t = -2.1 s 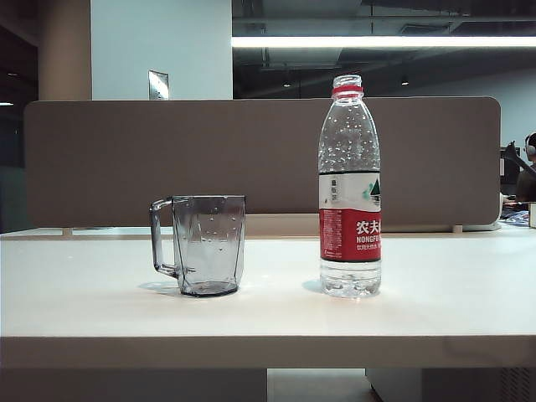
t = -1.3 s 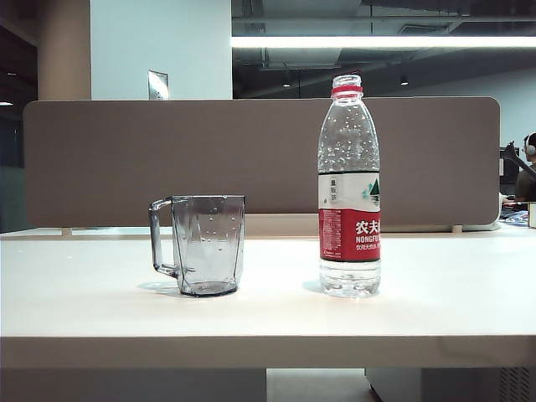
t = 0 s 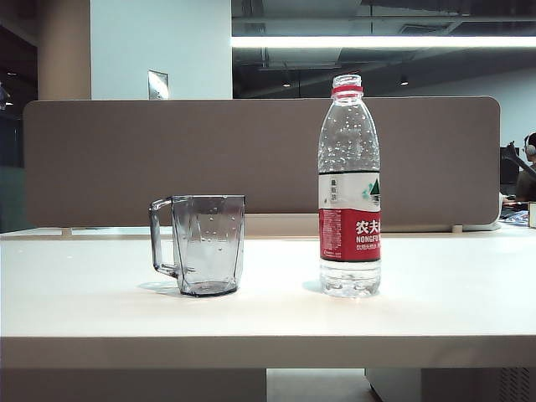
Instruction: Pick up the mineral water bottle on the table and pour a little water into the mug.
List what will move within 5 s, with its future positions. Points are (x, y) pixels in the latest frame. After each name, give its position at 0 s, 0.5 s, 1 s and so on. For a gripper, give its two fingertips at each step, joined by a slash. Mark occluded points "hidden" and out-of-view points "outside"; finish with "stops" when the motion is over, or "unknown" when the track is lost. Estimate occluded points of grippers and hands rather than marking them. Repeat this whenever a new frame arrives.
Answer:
robot's right gripper: outside outside (483, 96)/(520, 103) (435, 150)/(471, 158) (393, 178)/(462, 191) (370, 218)/(440, 225) (322, 196)/(383, 204) (297, 214)/(355, 220) (304, 222)/(357, 224) (313, 221)/(362, 222) (324, 221)/(357, 216)

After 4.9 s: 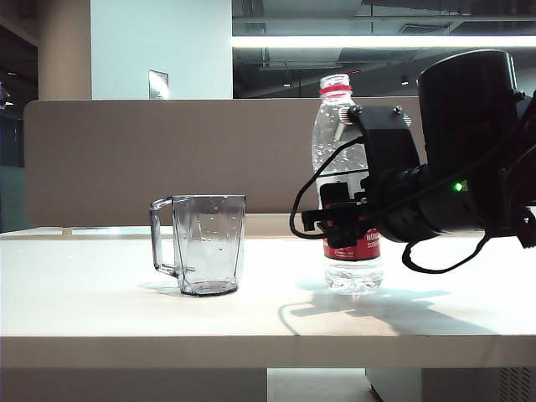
water bottle with red label: (345, 189) (333, 178) (327, 167) (330, 174) (327, 168) (321, 156) (319, 145) (321, 146) (319, 146) (310, 147) (309, 174)
robot's right gripper: (323, 222)/(356, 218) (324, 216)/(351, 200) (330, 200)/(346, 176) (345, 206)/(349, 176) (347, 192)/(344, 161) (343, 177)/(339, 145) (341, 167)/(337, 136) (342, 167)/(338, 136) (337, 186)/(344, 158) (294, 178)/(321, 174) (286, 201)/(315, 203)

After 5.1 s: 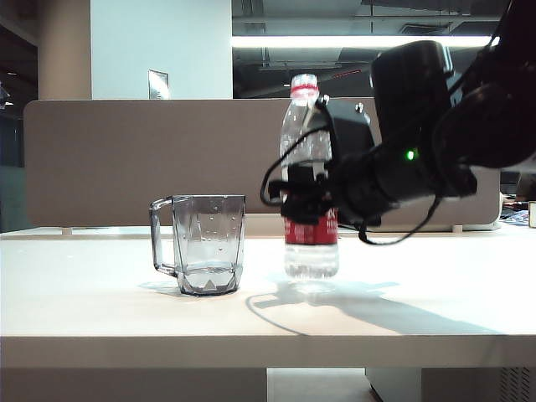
robot's right gripper: (285, 209)/(313, 210) (280, 221)/(310, 222) (277, 224)/(334, 227) (334, 195)/(397, 200) (420, 178)/(421, 178) (442, 211)/(442, 211) (525, 256)/(526, 256) outside outside outside outside

